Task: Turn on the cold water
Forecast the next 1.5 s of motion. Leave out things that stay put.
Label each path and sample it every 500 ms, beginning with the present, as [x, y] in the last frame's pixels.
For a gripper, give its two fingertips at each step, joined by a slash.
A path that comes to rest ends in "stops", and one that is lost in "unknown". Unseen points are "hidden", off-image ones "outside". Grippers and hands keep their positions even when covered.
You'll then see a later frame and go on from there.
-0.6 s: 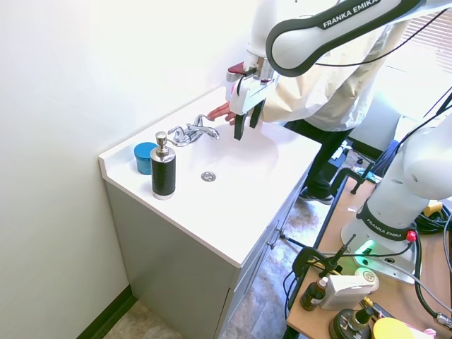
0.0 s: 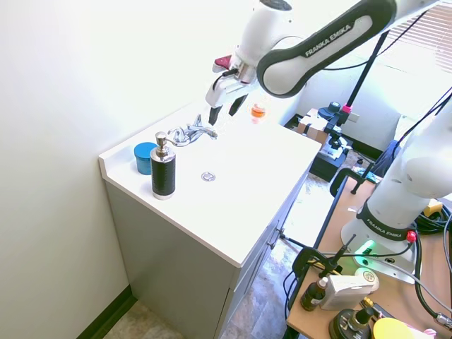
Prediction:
robot gripper: [211, 125]/[231, 116] [201, 107]/[220, 99] [201, 111]/[219, 101] [209, 118]/[226, 109]

